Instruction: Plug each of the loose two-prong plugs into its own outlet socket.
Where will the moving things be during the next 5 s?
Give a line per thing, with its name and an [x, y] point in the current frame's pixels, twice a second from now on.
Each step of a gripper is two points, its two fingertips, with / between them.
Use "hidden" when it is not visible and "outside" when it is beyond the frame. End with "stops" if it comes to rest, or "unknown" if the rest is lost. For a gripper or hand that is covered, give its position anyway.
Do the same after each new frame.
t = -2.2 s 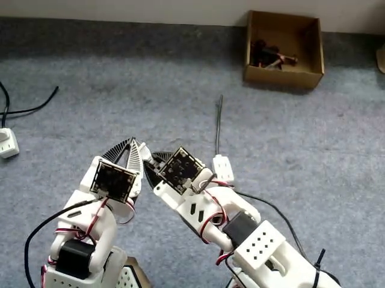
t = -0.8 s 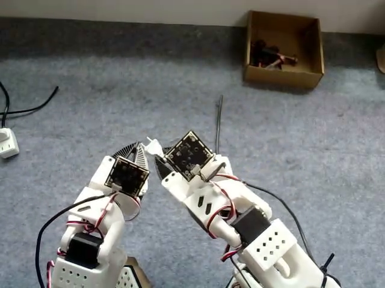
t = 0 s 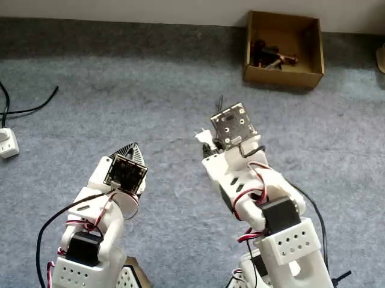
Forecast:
white two-prong plug with black cord: [206, 139] [236, 141] hidden hidden hidden hidden hidden hidden hidden hidden hidden
right gripper: [205, 145]/[214, 140] [237, 145]/[246, 141] [233, 147]/[242, 144] [230, 157]/[239, 155] [228, 164]/[237, 162] [228, 164]/[237, 162] [226, 168]/[235, 165] stops

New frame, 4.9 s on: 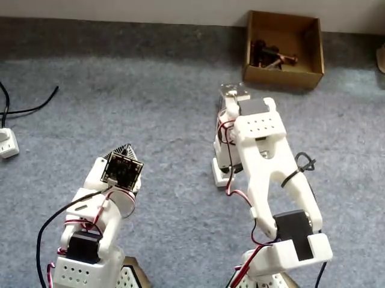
left gripper: [127, 144]/[131, 145] [127, 144]/[131, 145] [127, 144]/[131, 145] [127, 144]/[131, 145] [127, 144]/[131, 145] [127, 144]/[131, 145] [127, 144]/[131, 145] [127, 144]/[131, 145] [127, 144]/[131, 145] [124, 143]/[128, 144] [115, 142]/[119, 142]
right gripper: [225, 169]/[234, 167] [224, 173]/[233, 170] [222, 173]/[231, 170] [221, 173]/[231, 170] [220, 171]/[233, 167] [221, 158]/[237, 154] [223, 145]/[241, 141] [237, 126]/[255, 123] [262, 139]/[279, 136] [280, 170]/[295, 169] [271, 199]/[283, 197]

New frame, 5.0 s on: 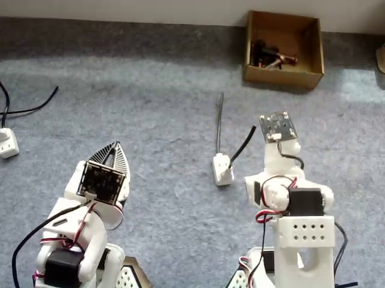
white two-prong plug with black cord: [228, 167] [228, 167] [228, 167] [228, 167] [228, 167] [228, 167] [228, 167] [228, 167] [228, 167] [230, 167] [240, 173]
left gripper: [115, 142]/[119, 142] [131, 136]/[135, 137] [164, 127]/[168, 128] [182, 125]/[187, 127] [196, 130]/[203, 131] [201, 137]/[215, 138] [201, 143]/[219, 144] [202, 151]/[221, 150] [204, 160]/[223, 155] [204, 166]/[225, 159] [208, 168]/[228, 163]
right gripper: [271, 199]/[283, 197] [269, 210]/[277, 209] [274, 214]/[280, 214] [280, 216]/[286, 216] [284, 218]/[289, 218] [288, 220]/[293, 220] [288, 220]/[293, 220] [292, 221]/[297, 222] [300, 223]/[305, 224] [304, 224]/[309, 226] [304, 224]/[309, 226]

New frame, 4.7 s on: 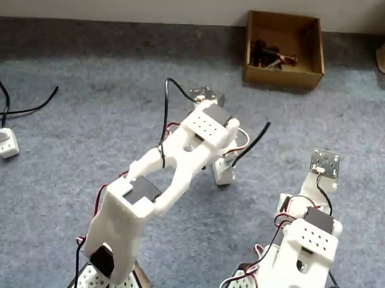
white two-prong plug with black cord: [232, 166] [245, 177] [247, 180] [245, 180] [241, 178] [230, 170] [195, 146] [145, 112] [66, 105] [38, 112] [35, 116]
white outlet socket with black cord: [223, 167] [226, 171] [225, 172] [224, 172] [220, 170] [209, 162] [174, 137] [122, 101] [41, 98] [12, 106] [9, 110]
left gripper: [204, 168]/[226, 160] [211, 168]/[229, 165] [214, 169]/[230, 167] [215, 170]/[229, 169] [213, 169]/[227, 168] [203, 160]/[217, 159] [168, 135]/[181, 134] [115, 100]/[129, 98] [33, 97]/[47, 93] [5, 106]/[18, 100] [3, 110]/[16, 105]

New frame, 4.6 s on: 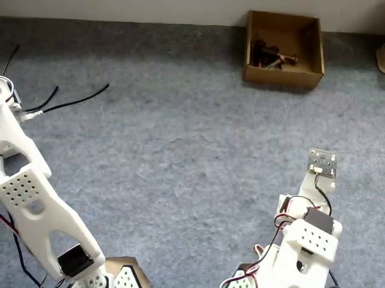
white two-prong plug with black cord: [35, 114] [35, 117] [35, 119] [34, 121] stops
white outlet socket with black cord: [9, 107] [9, 111] [10, 115] [11, 118] [12, 120] [13, 121] [13, 121] [13, 121] hidden hidden [13, 121]
left gripper: [2, 107]/[16, 102] [3, 111]/[16, 106] [3, 115]/[16, 109] [3, 118]/[17, 112] [1, 119]/[17, 112] [4, 114]/[23, 106] [15, 99]/[37, 92] [5, 94]/[22, 88] [39, 96]/[49, 94] [58, 120]/[66, 119] [77, 145]/[83, 145]
right gripper: [303, 224]/[308, 226] [303, 224]/[308, 226] [303, 224]/[308, 226] [303, 224]/[308, 226] [303, 224]/[308, 226] [303, 225]/[308, 226] [303, 225]/[307, 226] [297, 226]/[302, 227] [289, 225]/[294, 226] [280, 227]/[284, 227] [270, 228]/[275, 228]

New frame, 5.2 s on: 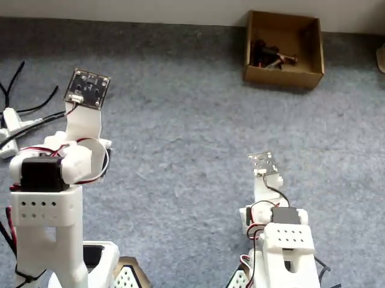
left gripper: [85, 155]/[90, 155] [92, 164]/[97, 165] [100, 174]/[104, 175] [105, 181]/[110, 182] [107, 183]/[111, 184] [108, 185]/[112, 186] stops

